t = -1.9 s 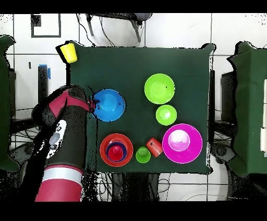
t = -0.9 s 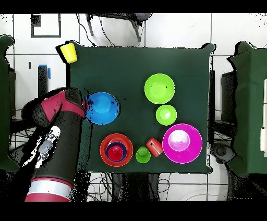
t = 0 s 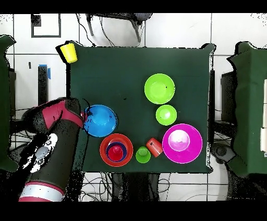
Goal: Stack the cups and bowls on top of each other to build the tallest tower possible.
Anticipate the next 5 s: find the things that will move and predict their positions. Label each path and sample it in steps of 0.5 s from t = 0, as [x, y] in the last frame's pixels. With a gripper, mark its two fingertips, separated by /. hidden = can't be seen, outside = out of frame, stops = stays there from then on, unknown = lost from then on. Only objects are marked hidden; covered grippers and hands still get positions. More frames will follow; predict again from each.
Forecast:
light blue bowl: [100, 121] [100, 132] [94, 141] [87, 146] [86, 146] [87, 143] [88, 141] [89, 139] [89, 138] stops
gripper: [90, 113]/[90, 113] [93, 124]/[93, 124] [88, 131]/[88, 131] [81, 134]/[81, 134] [82, 135]/[82, 135] [84, 130]/[84, 130] [85, 130]/[85, 130] [82, 127]/[87, 133] [82, 127]/[87, 132] [84, 126]/[89, 132] [82, 121]/[86, 128]

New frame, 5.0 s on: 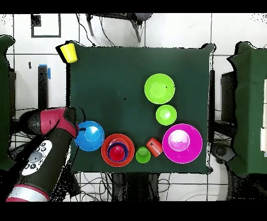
gripper: [82, 121]/[86, 128] [77, 115]/[81, 122] [85, 111]/[89, 118] [100, 98]/[104, 105] [117, 91]/[121, 99] [128, 97]/[132, 105] [124, 109]/[128, 115] [118, 122]/[122, 129] [115, 132]/[119, 138] [115, 134]/[118, 140] [115, 129]/[118, 136]

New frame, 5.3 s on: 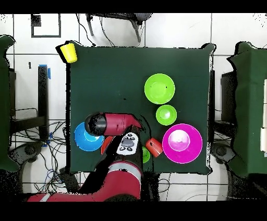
gripper: [114, 122]/[118, 128] [113, 115]/[118, 122] [113, 120]/[117, 126] [108, 129]/[112, 135] [107, 129]/[111, 136] [107, 132]/[112, 138] [109, 135]/[113, 141] [109, 132]/[113, 139] [109, 125]/[113, 131] [109, 123]/[113, 130] [109, 127]/[114, 133]

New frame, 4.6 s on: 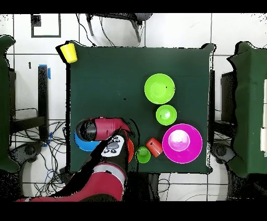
gripper: [109, 123]/[113, 130] [109, 129]/[113, 135] [110, 131]/[114, 137] [112, 134]/[116, 140] [115, 135]/[119, 141] [117, 134]/[121, 141] [119, 133]/[123, 140] [120, 131]/[123, 138] [119, 130]/[122, 136] stops

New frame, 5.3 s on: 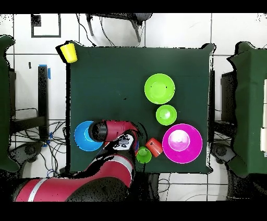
large red bowl: [122, 149] [122, 149] [122, 149] [123, 150] [124, 149] [124, 150] [125, 152] [123, 153] [122, 154] [119, 155] [118, 154]
small dark blue bowl: [128, 147] [128, 147] [128, 147] [128, 147] [129, 147] [129, 147] [129, 147] [128, 148] [127, 150] [125, 152] [123, 153]
crimson cup: hidden hidden hidden hidden [128, 148] [128, 148] [128, 148] [127, 150] [125, 151] [124, 153] [122, 153]
green cup: [144, 155] [144, 155] [144, 155] [147, 159] [153, 168] [154, 167] [156, 165] stops
gripper: [118, 128]/[122, 134] [118, 128]/[122, 134] [117, 128]/[121, 134] [115, 131]/[119, 137] [112, 138]/[116, 145] [112, 139]/[115, 145] [110, 140]/[114, 146] [112, 143]/[112, 143] [110, 143]/[110, 143] [112, 141]/[112, 141] [114, 138]/[114, 138]

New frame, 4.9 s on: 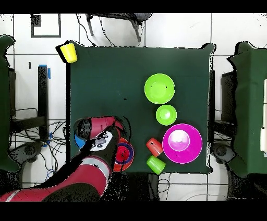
large red bowl: [118, 155] [118, 153] [118, 154] [118, 153] [117, 147] [116, 143] [119, 134] [122, 131] [122, 129] [121, 127] [123, 125]
small dark blue bowl: [123, 153] [123, 153] [123, 153] [124, 153] [123, 146] [122, 141] [125, 133] [127, 131] [128, 129] [127, 127] [129, 125]
crimson cup: [122, 153] [123, 153] [123, 153] [124, 153] [123, 147] [122, 143] [126, 134] [128, 132] [128, 130] [127, 129] [129, 126]
gripper: [113, 139]/[113, 139] [115, 137]/[115, 137] [115, 137]/[115, 137] [113, 138]/[113, 138] [110, 134]/[110, 134] [109, 129]/[109, 129] [111, 121]/[111, 121] [116, 116]/[116, 116] [116, 115]/[116, 115] [114, 114]/[114, 114] [116, 111]/[116, 111]

